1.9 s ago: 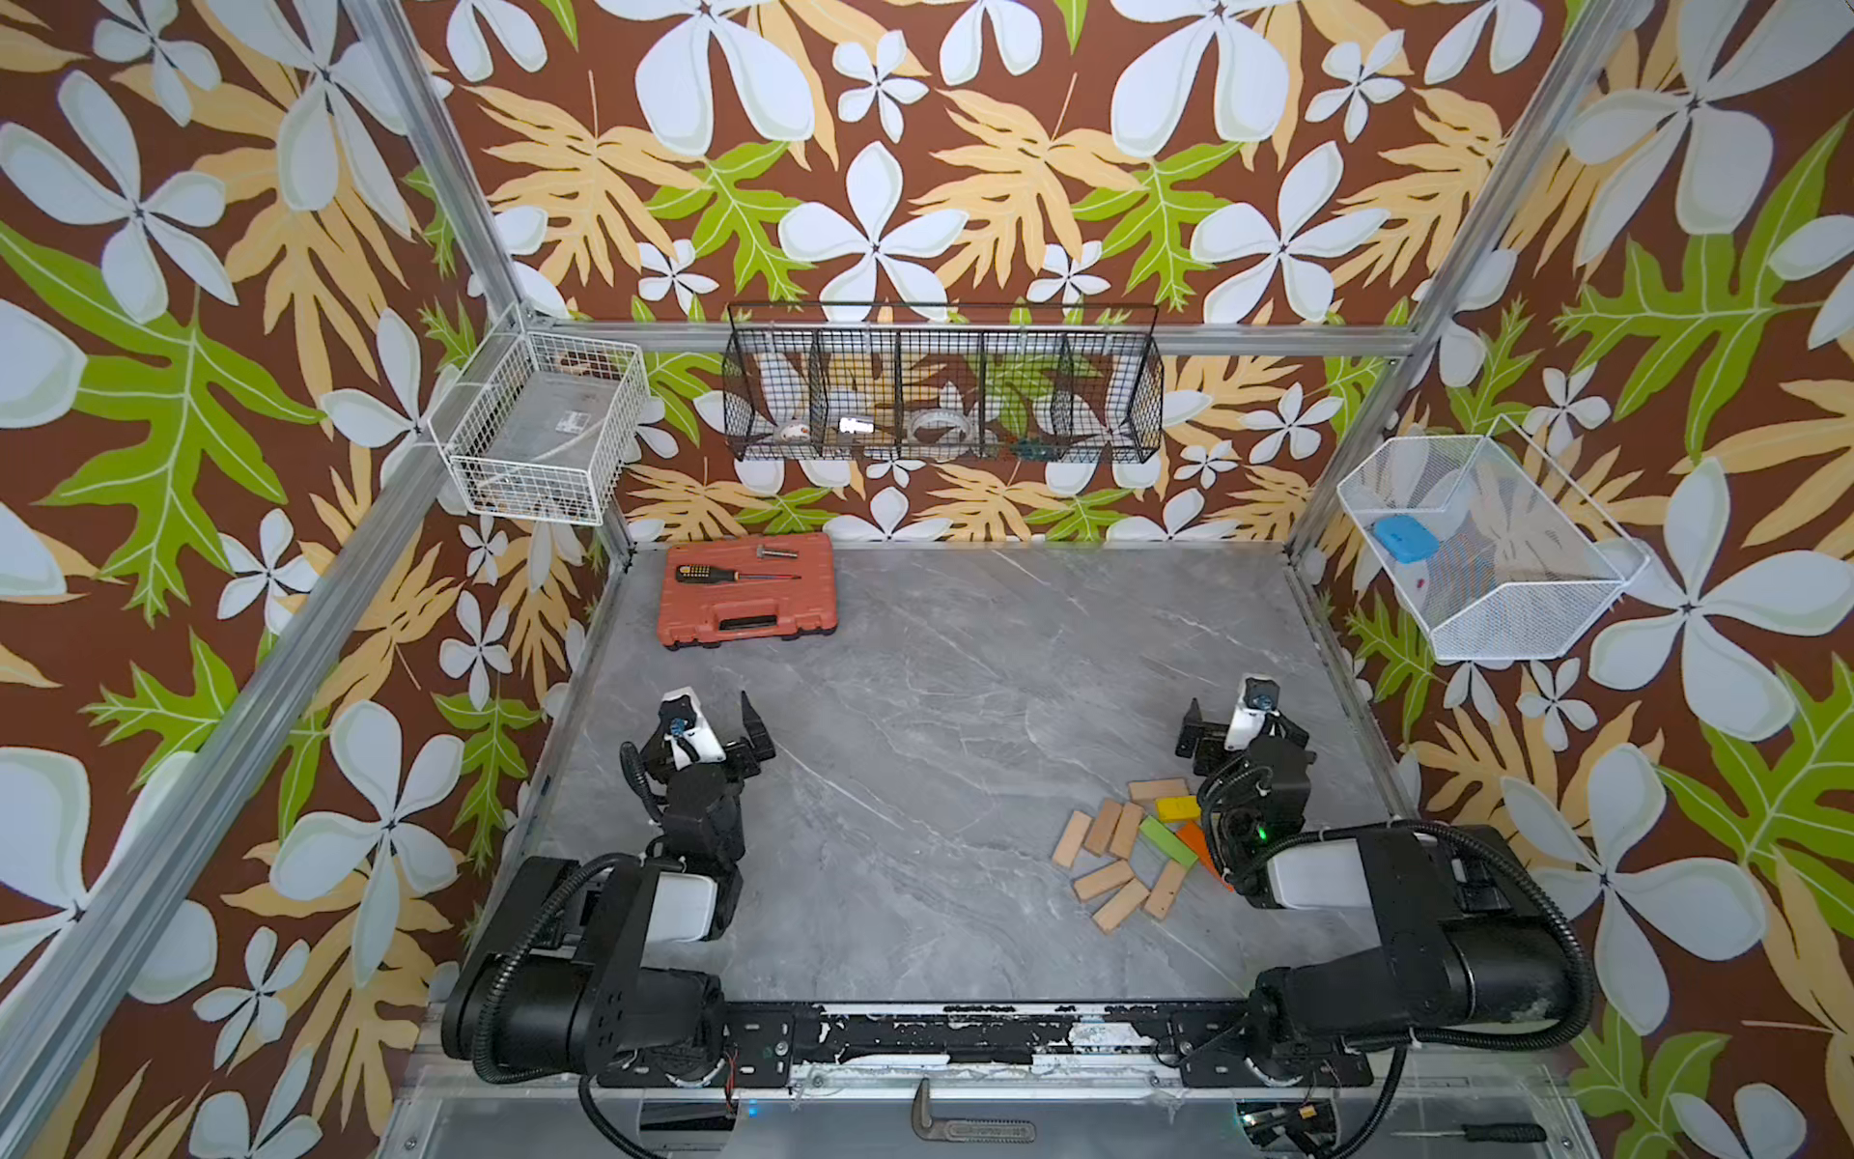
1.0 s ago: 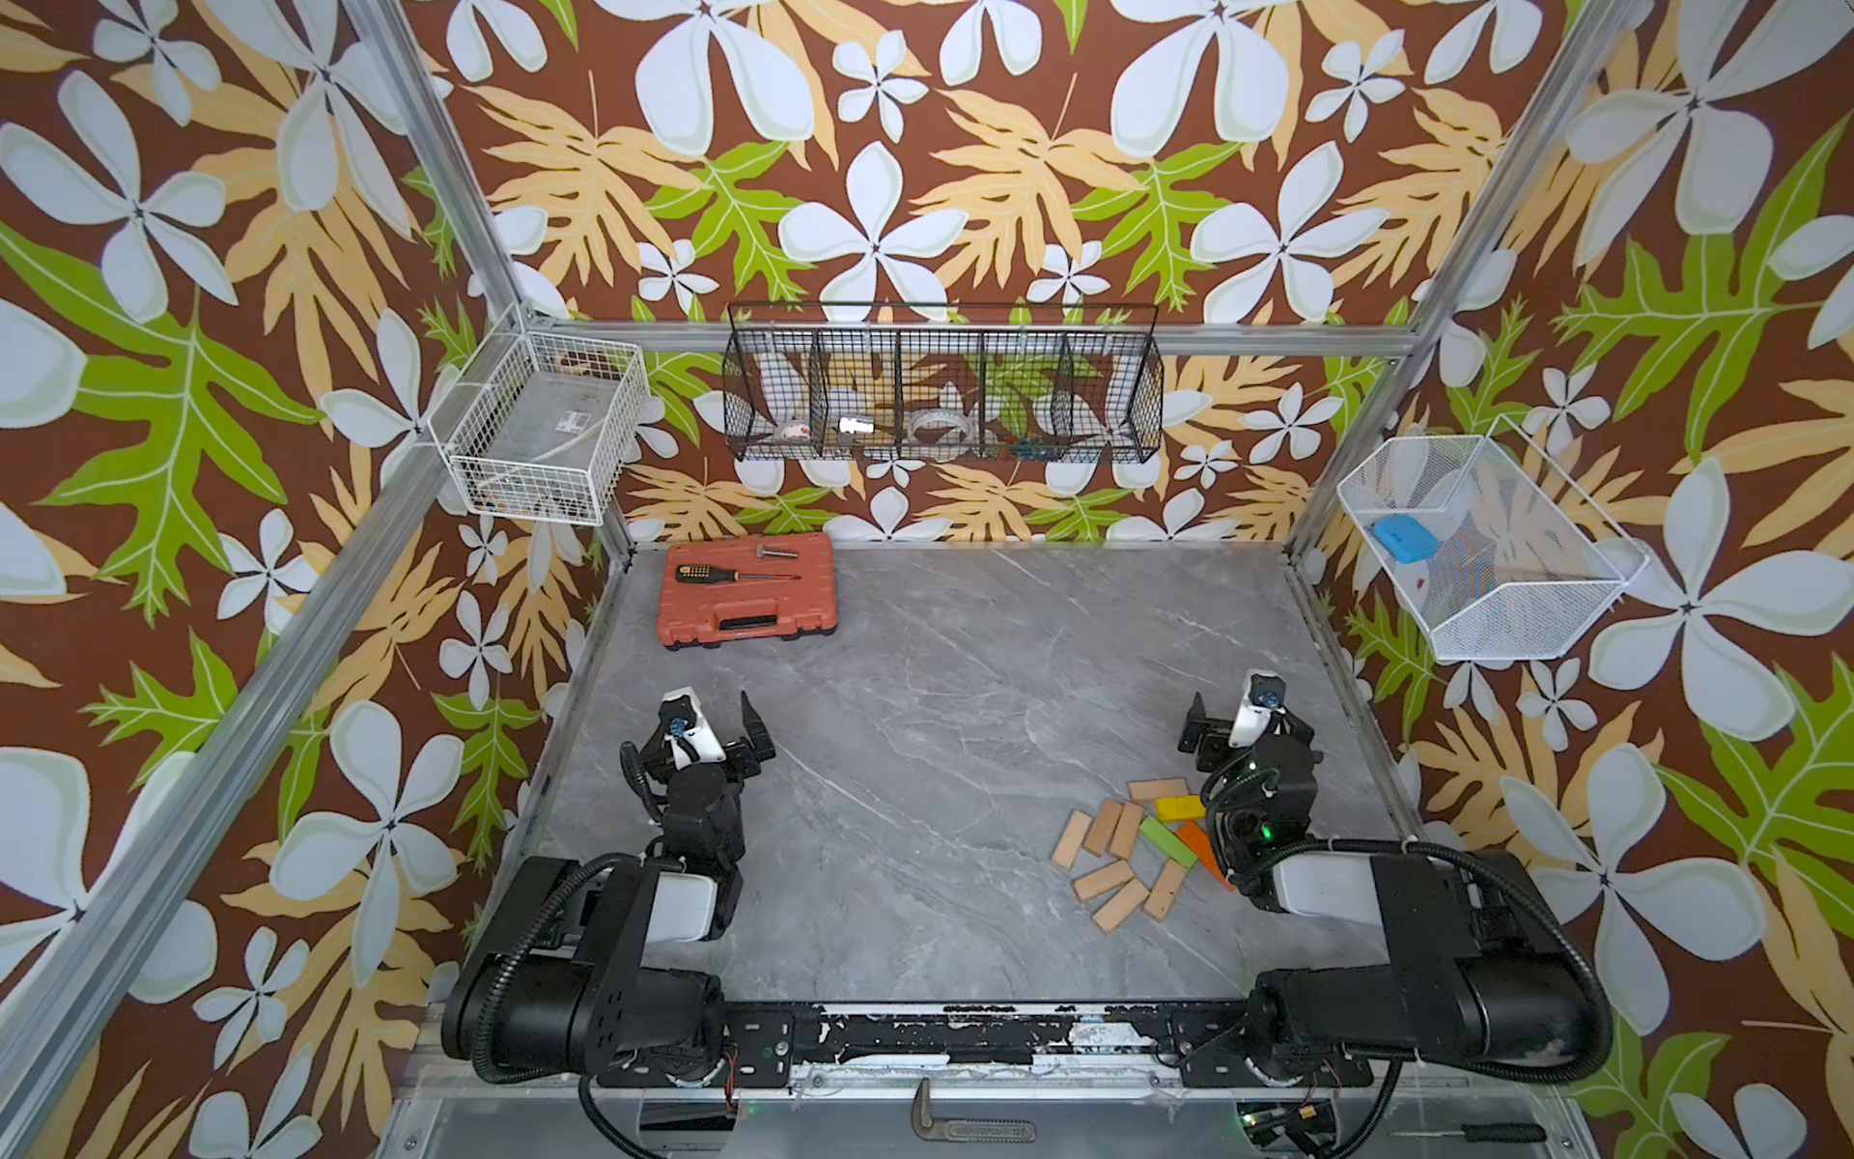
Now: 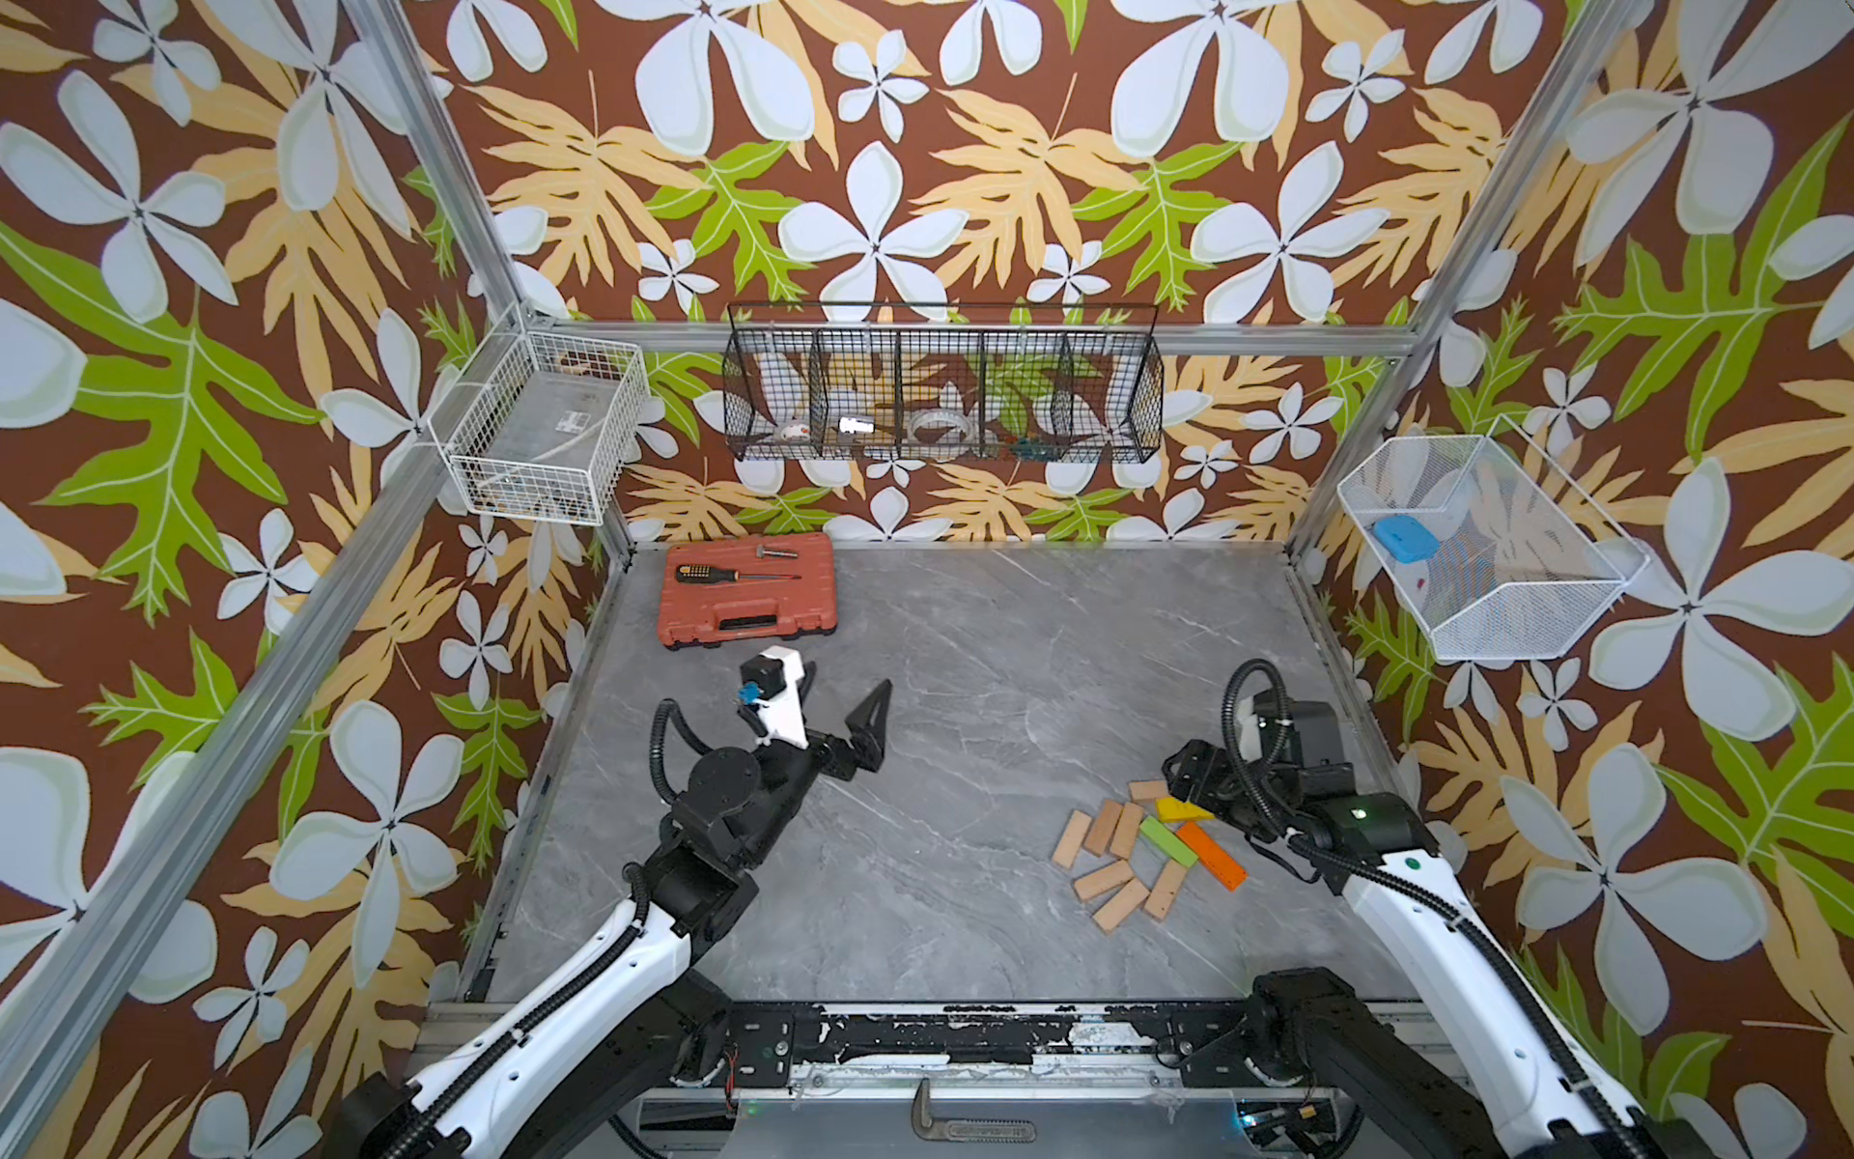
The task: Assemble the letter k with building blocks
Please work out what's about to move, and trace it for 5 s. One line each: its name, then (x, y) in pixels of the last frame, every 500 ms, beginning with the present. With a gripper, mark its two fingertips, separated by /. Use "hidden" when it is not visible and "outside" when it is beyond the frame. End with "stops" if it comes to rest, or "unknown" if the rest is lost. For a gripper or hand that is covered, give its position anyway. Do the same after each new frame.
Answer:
plain wooden block 1: (1124, 829) (1124, 829) (1124, 829) hidden hidden hidden hidden hidden hidden hidden (875, 693)
robot's left gripper: (814, 666)/(887, 683) (981, 813)/(1024, 900) (991, 838)/(1023, 930) (989, 842)/(1019, 934) (986, 838)/(1018, 930) (912, 748)/(976, 794) (725, 710)/(794, 688) (723, 746)/(790, 724) (722, 749)/(790, 726) (721, 752)/(789, 730) (797, 737)/(848, 726)
robot's right gripper: (1165, 766)/(1218, 793) (1129, 828)/(1165, 844) (1117, 823)/(1152, 837) (1118, 829)/(1141, 838) (1125, 833)/(1143, 840) (1096, 755)/(1113, 759) (918, 723)/(934, 721) (870, 715)/(885, 713) (868, 702)/(887, 701) (854, 698)/(889, 700) (962, 633)/(1004, 638)

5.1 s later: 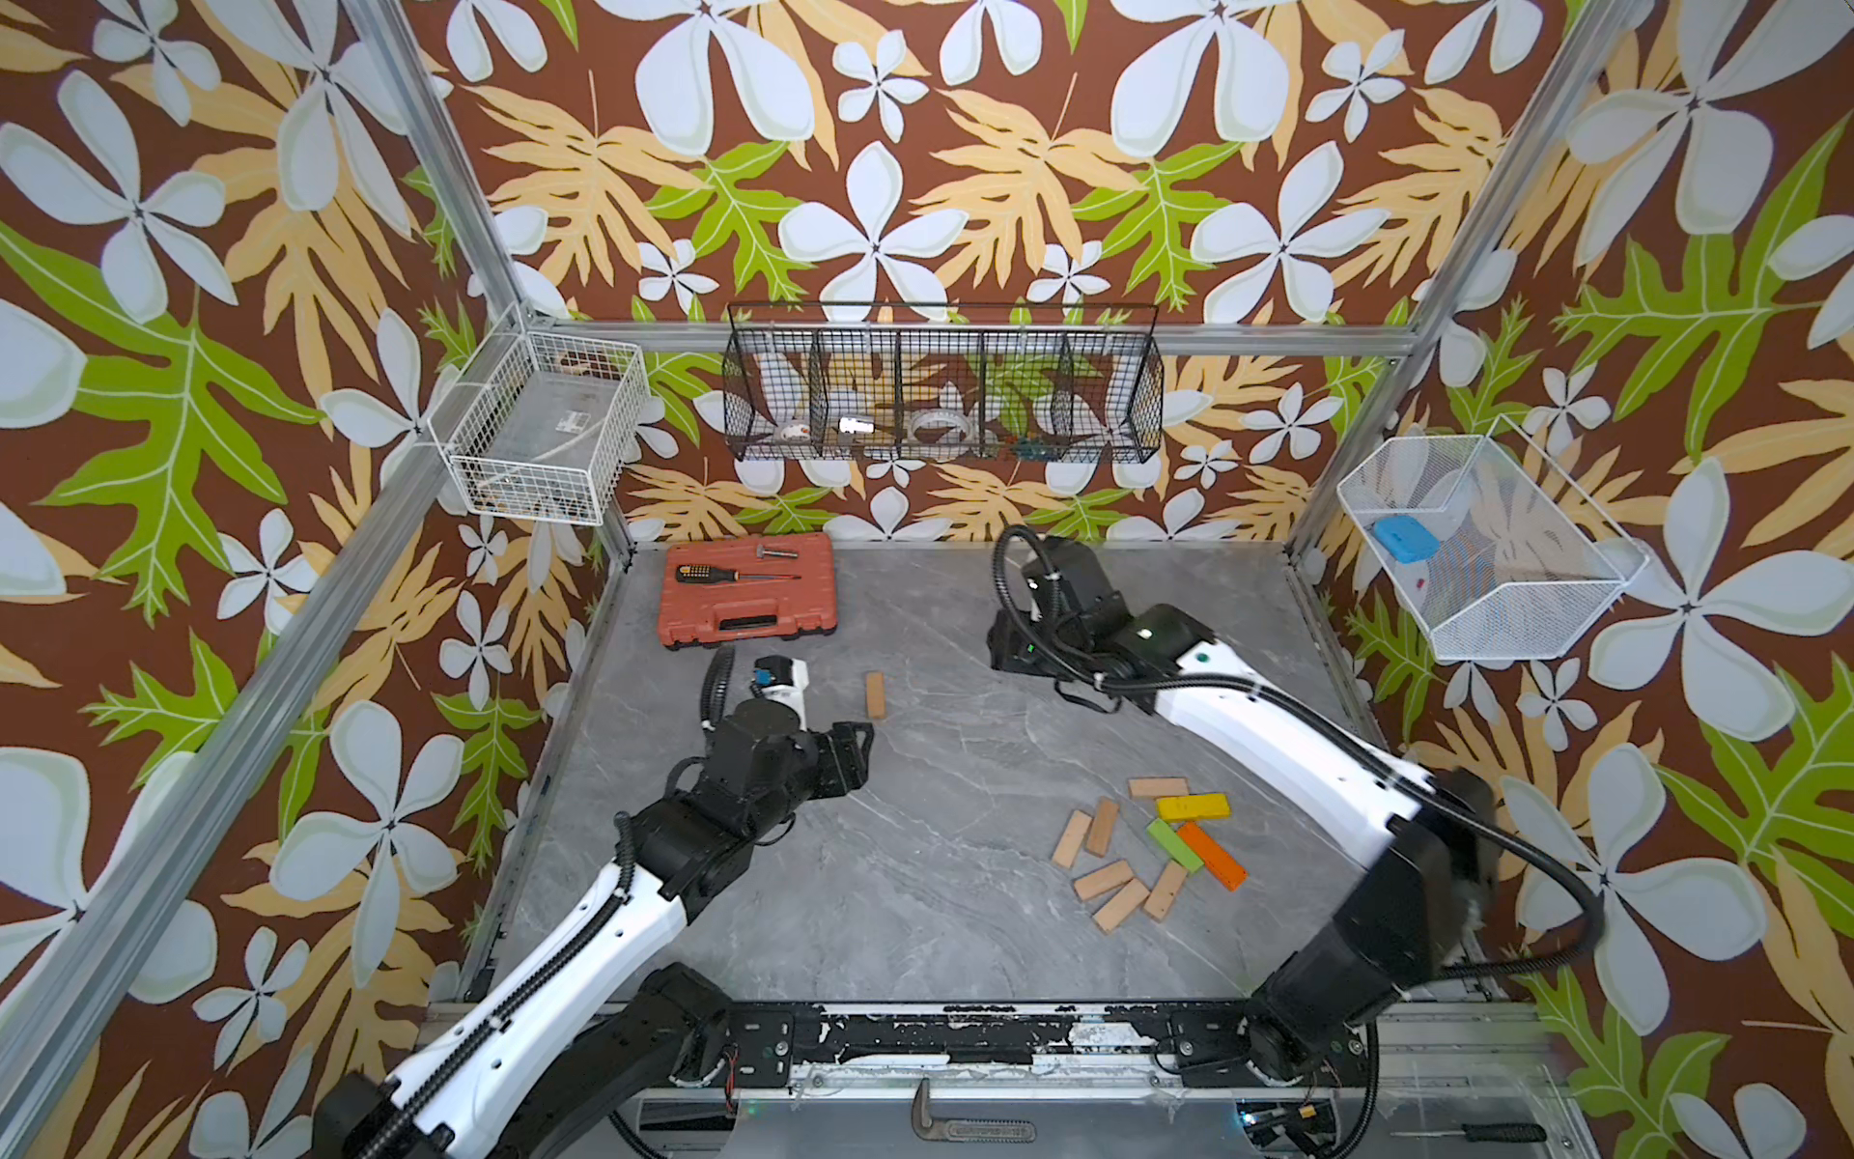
robot's left gripper: (822, 738)/(872, 730) (1022, 803)/(1070, 818) (1048, 836)/(1090, 861) (1050, 831)/(1082, 852) (1061, 836)/(1076, 844) (942, 765)/(961, 765) (874, 743)/(892, 739) (869, 757)/(886, 755) (867, 754)/(889, 752) (862, 733)/(904, 729) (859, 763)/(896, 758)
robot's right gripper: (990, 638)/(1032, 643) (1170, 761)/(1221, 776) (1168, 782)/(1219, 797) (1169, 784)/(1219, 798) (1170, 783)/(1221, 797) (1121, 764)/(1168, 775) (1097, 763)/(1141, 774) stops

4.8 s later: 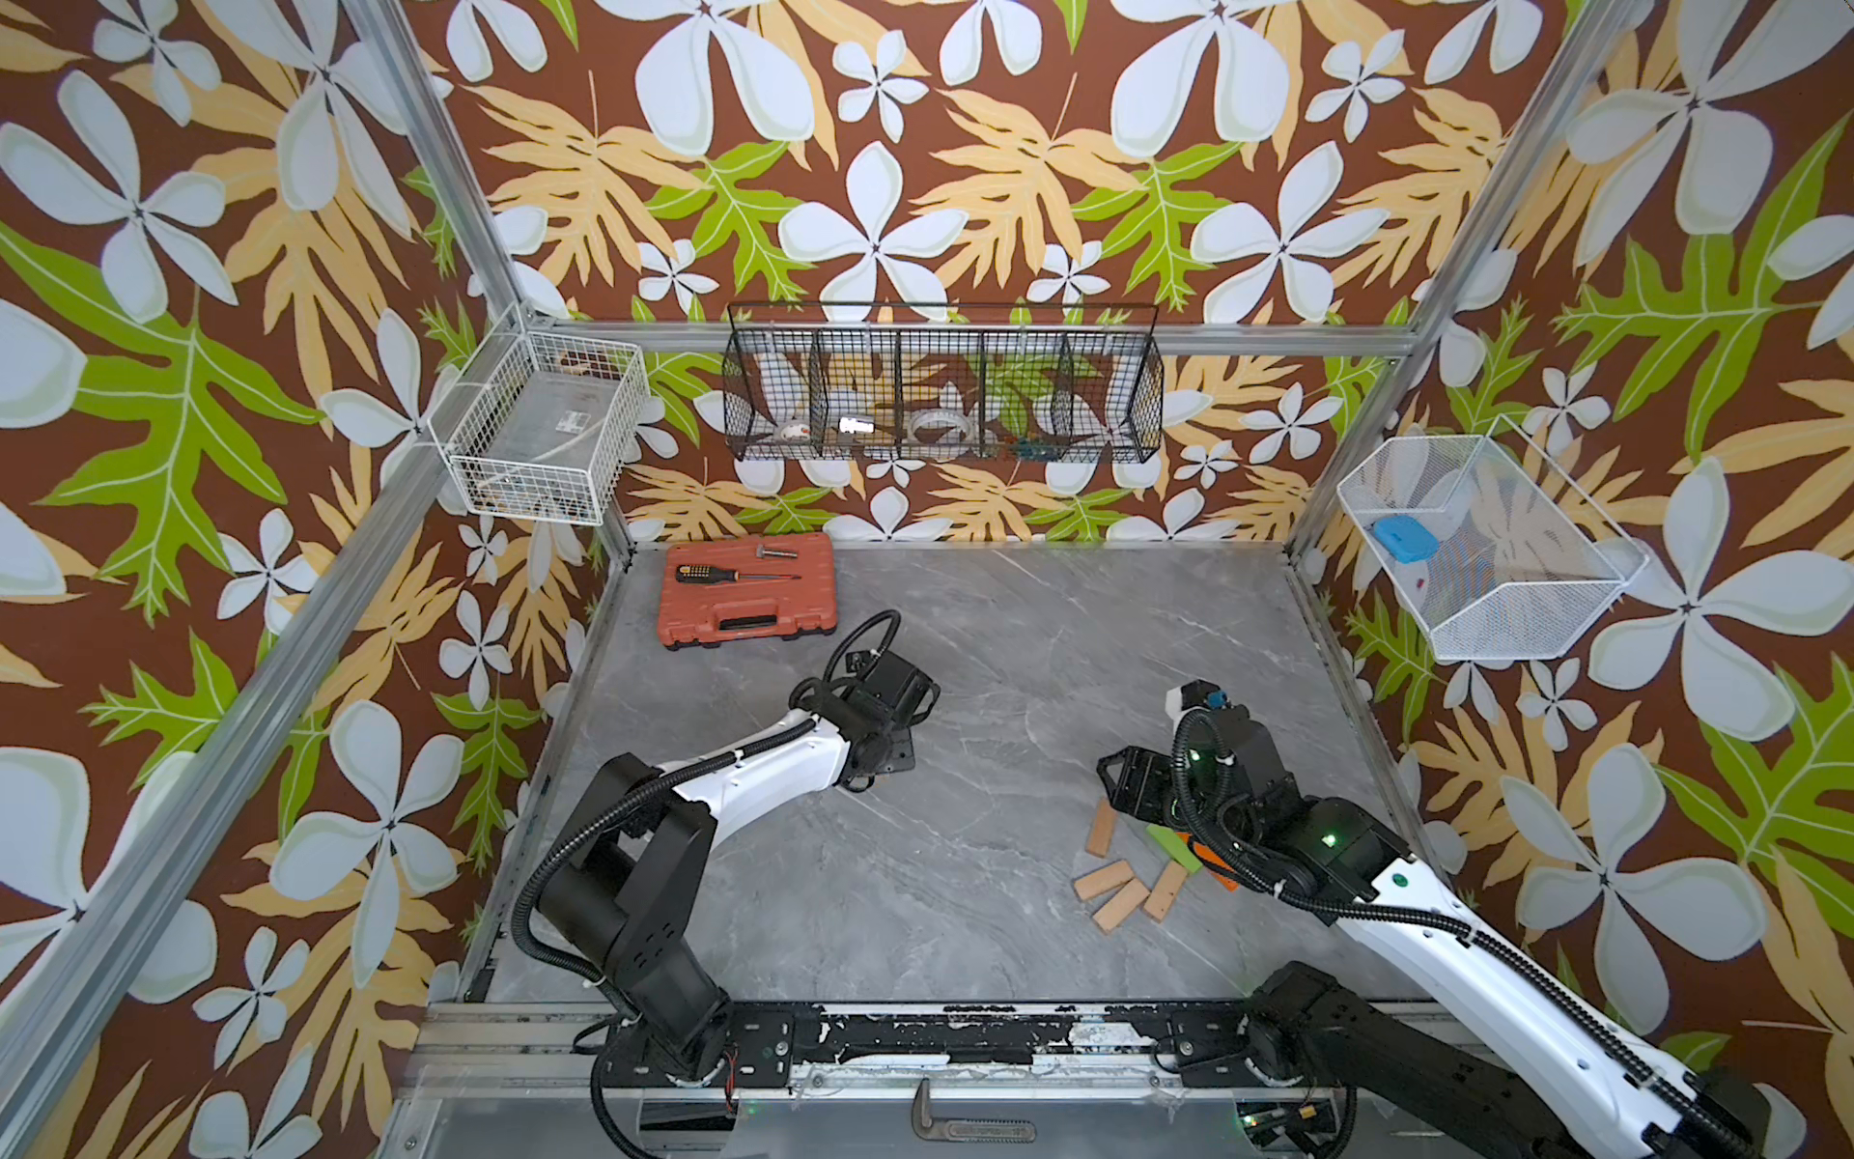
robot's left gripper: (855, 752)/(895, 747) (868, 760)/(894, 757) (865, 759)/(887, 758) (866, 752)/(887, 752) (862, 738)/(901, 735) (937, 721)/(969, 719) (1102, 788)/(1142, 802) (1088, 812)/(1122, 830) (1088, 828)/(1103, 834) (957, 823)/(977, 825) (879, 829)/(897, 826)
robot's right gripper: (1099, 765)/(1143, 777) (1100, 765)/(1143, 778) (1100, 765)/(1143, 779) (1096, 768)/(1139, 782) (1094, 766)/(1138, 780) (1121, 751)/(1170, 764) (1268, 773)/(1320, 804) (1276, 783)/(1328, 814) (1267, 779)/(1320, 809) (1173, 751)/(1224, 768) (1142, 751)/(1191, 764)

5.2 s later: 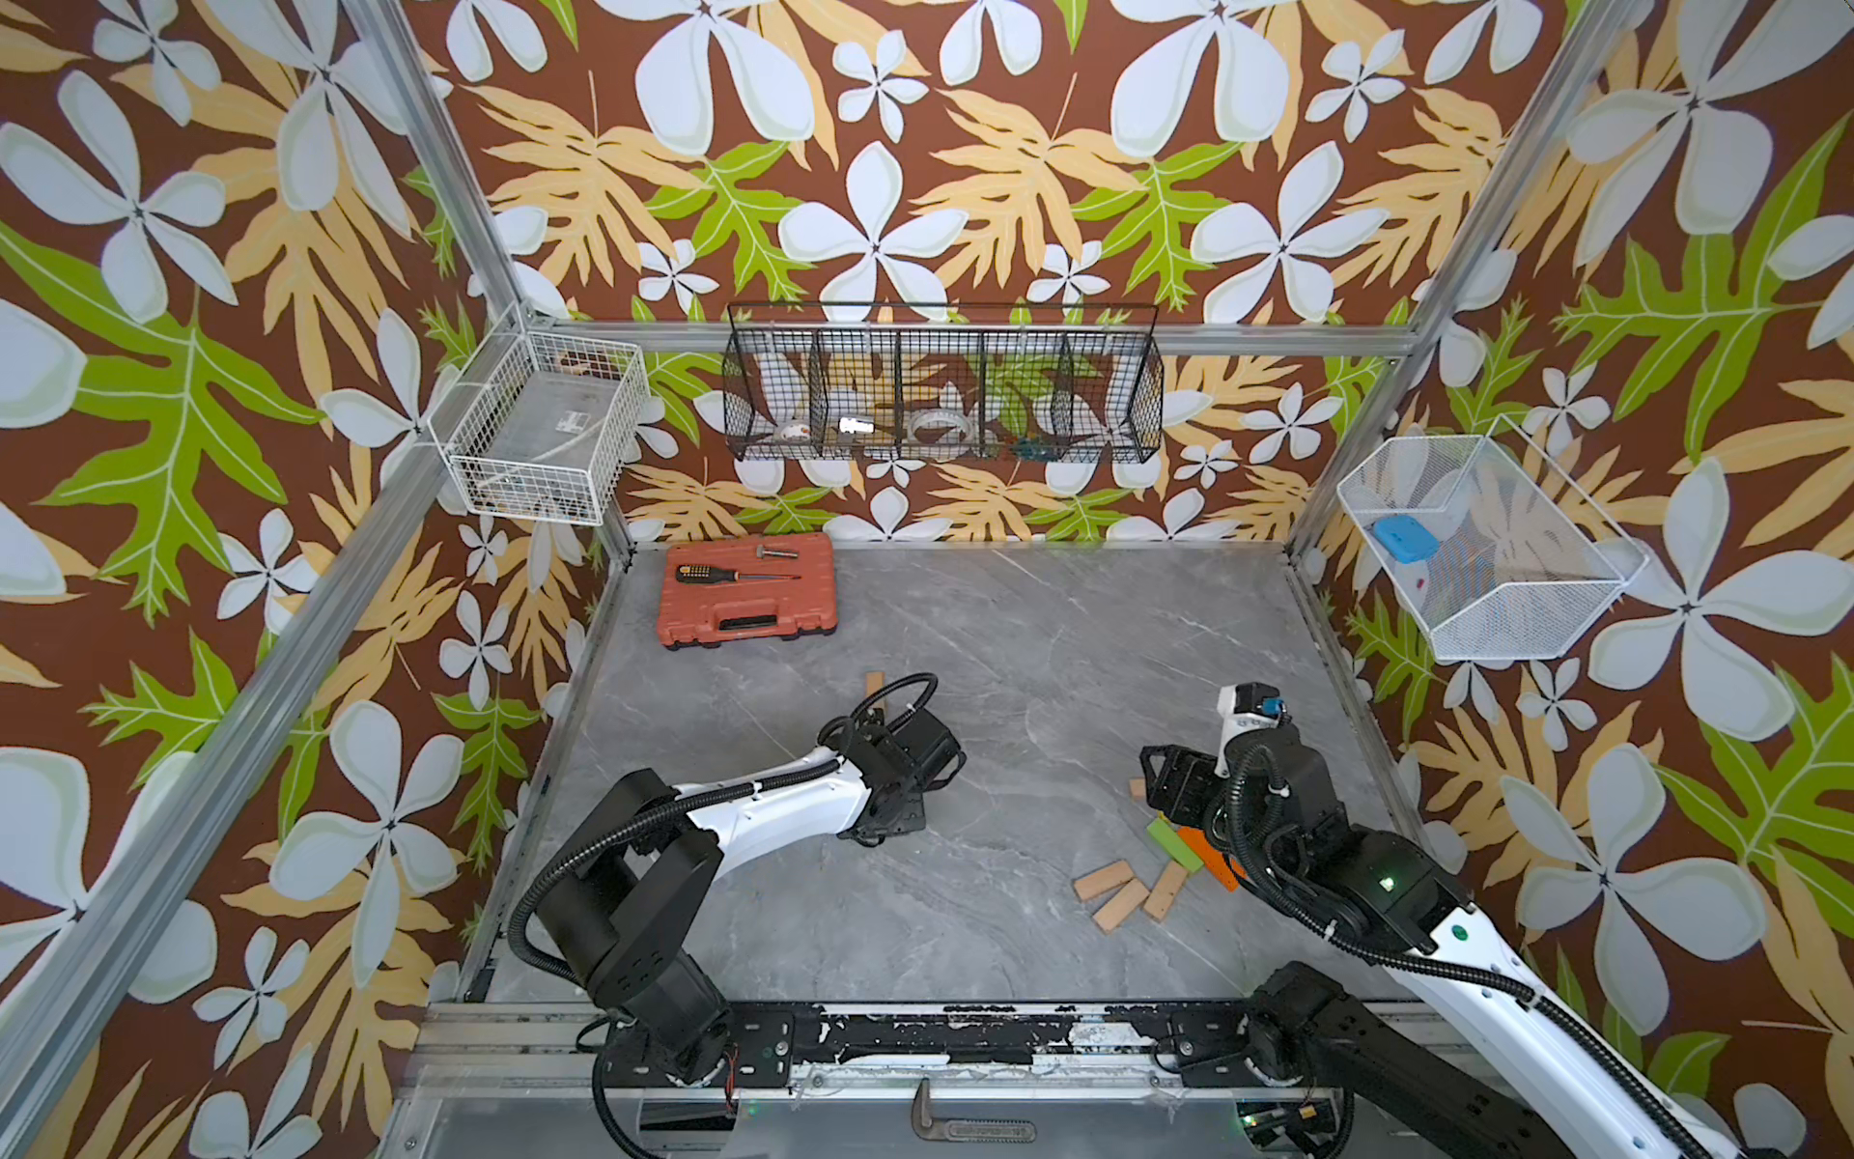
robot's left gripper: (871, 816)/(890, 814) (874, 810)/(892, 810) (862, 808)/(880, 808) (864, 805)/(882, 805) (863, 803)/(885, 804) (865, 801)/(886, 802) (864, 799)/(885, 800) (863, 798)/(883, 799) (859, 793)/(895, 794) (859, 706)/(918, 706) (850, 731)/(910, 781)
robot's right gripper: (1143, 752)/(1192, 765) (1142, 755)/(1189, 769) (1139, 754)/(1187, 768) (1137, 757)/(1184, 771) (1139, 757)/(1185, 772) (1139, 757)/(1185, 772) (1139, 757)/(1185, 772) (1139, 757)/(1185, 772) (1139, 757)/(1185, 772) (1148, 726)/(1205, 730) (1151, 756)/(1181, 716)

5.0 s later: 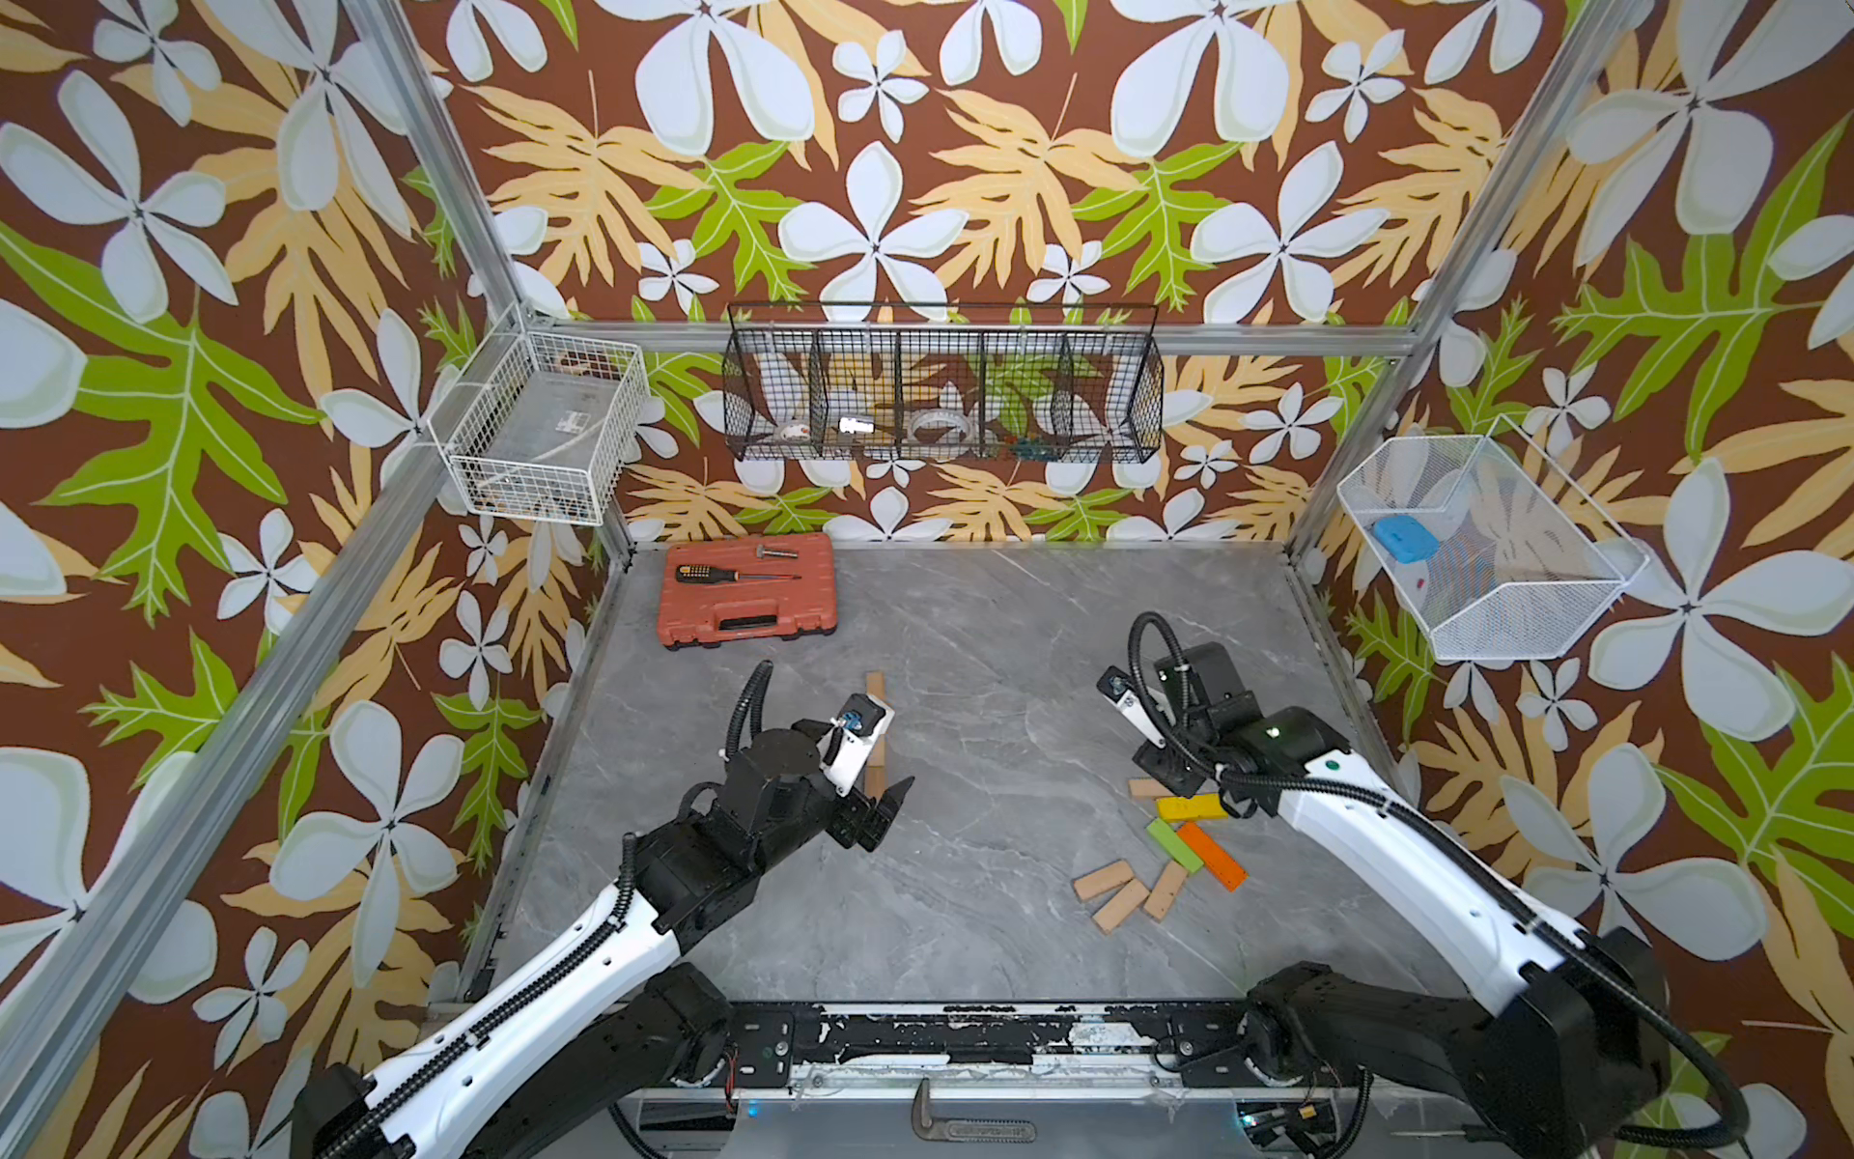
robot's left gripper: (850, 731)/(910, 781) (888, 774)/(926, 852) (890, 776)/(923, 857) (882, 772)/(918, 851) (753, 693)/(829, 730) (722, 688)/(802, 715) stops
robot's right gripper: (1151, 756)/(1181, 716) (1165, 787)/(1183, 754) (1150, 803)/(1165, 776) (1143, 776)/(1150, 763) (1044, 717)/(1042, 700) (940, 694)/(934, 679) (924, 721)/(918, 706) (920, 723)/(914, 709) (914, 719)/(908, 704) stops

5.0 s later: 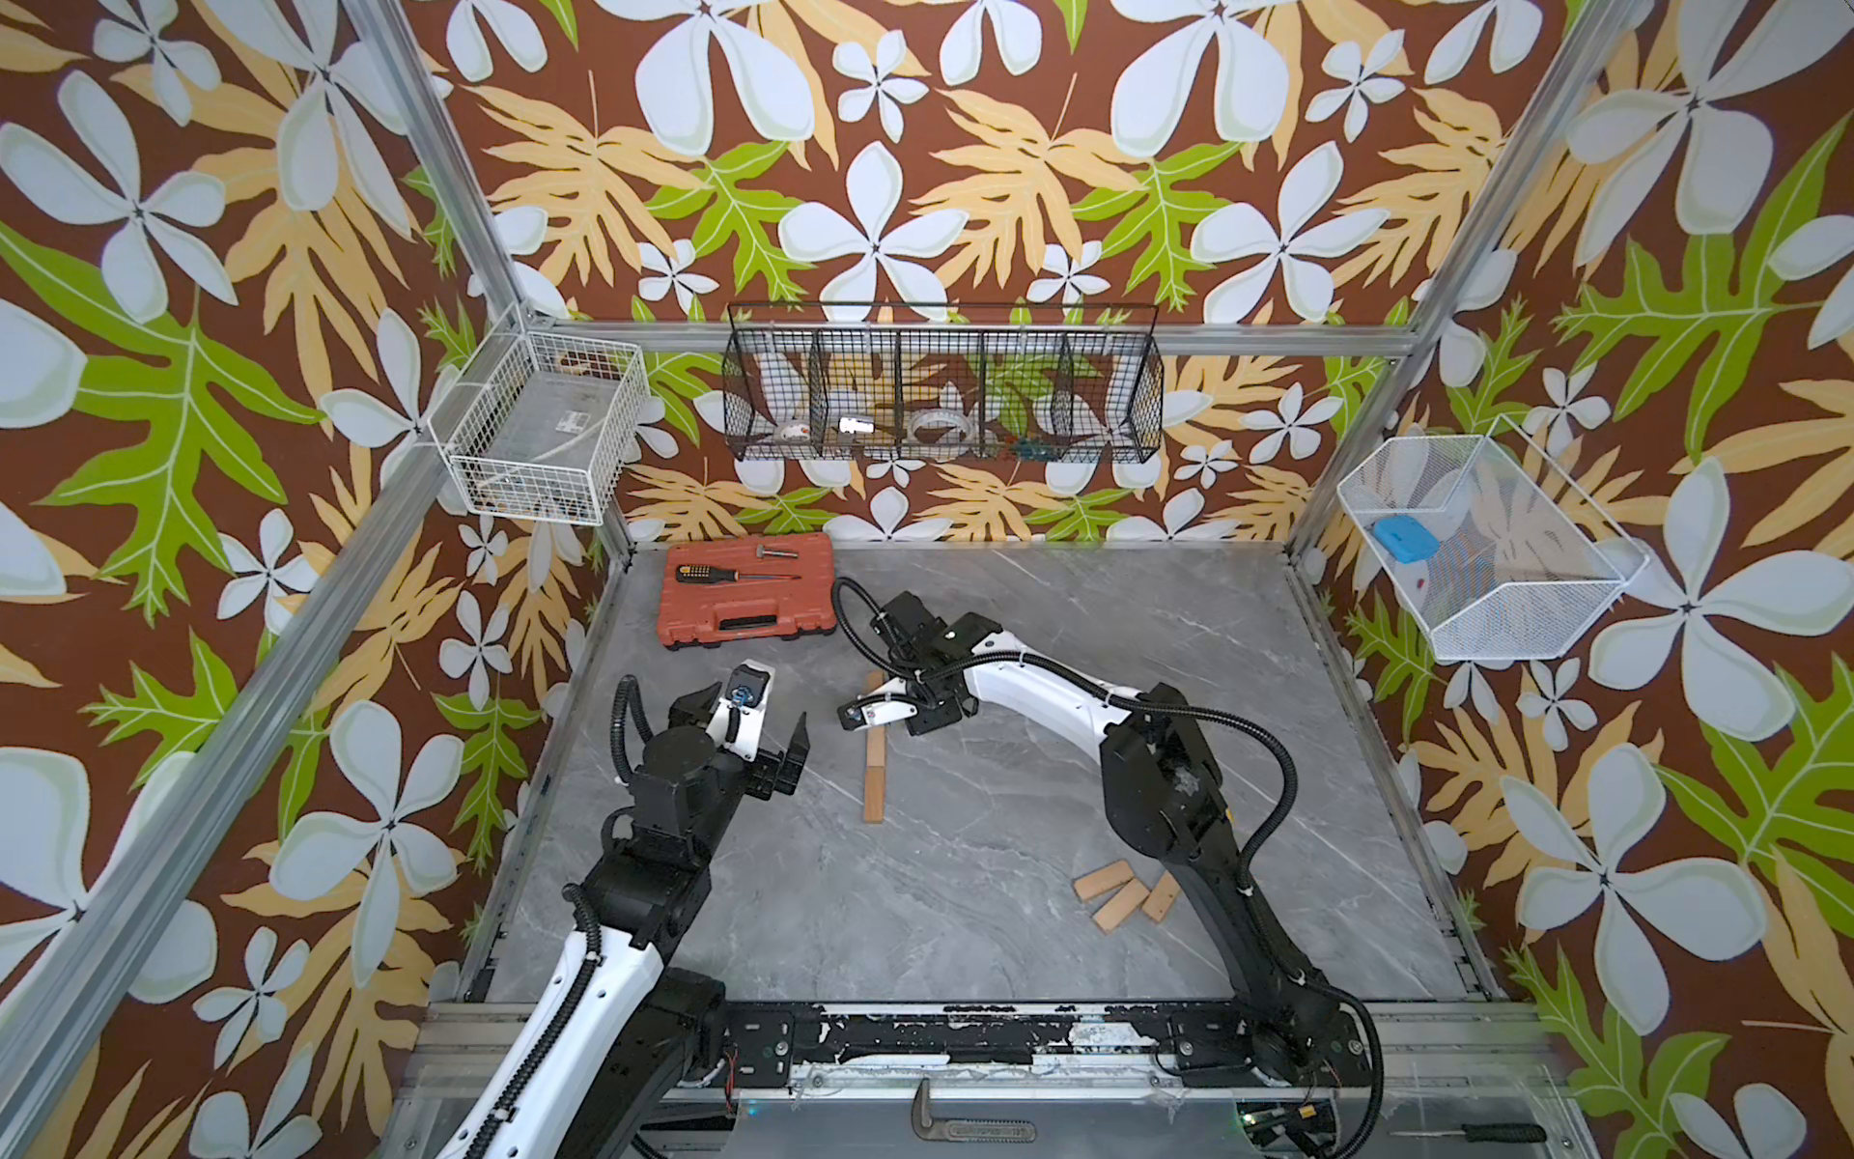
plain wooden block 5: (1101, 878) (1101, 878) (1101, 878) (1101, 878) (1101, 878) hidden hidden hidden (924, 762) stops
robot's left gripper: (720, 688)/(800, 716) (719, 688)/(796, 710) (945, 708)/(977, 714) (1095, 821)/(1118, 846) (1102, 854)/(1119, 884) (1094, 872)/(1107, 897) (1054, 853)/(1060, 870) (956, 784)/(955, 803) (930, 754)/(926, 771) stops
robot's right gripper: (916, 723)/(904, 691) (952, 697)/(954, 659) (1188, 657)/(1230, 661) (1264, 683)/(1306, 699) (1259, 691)/(1301, 708) stops

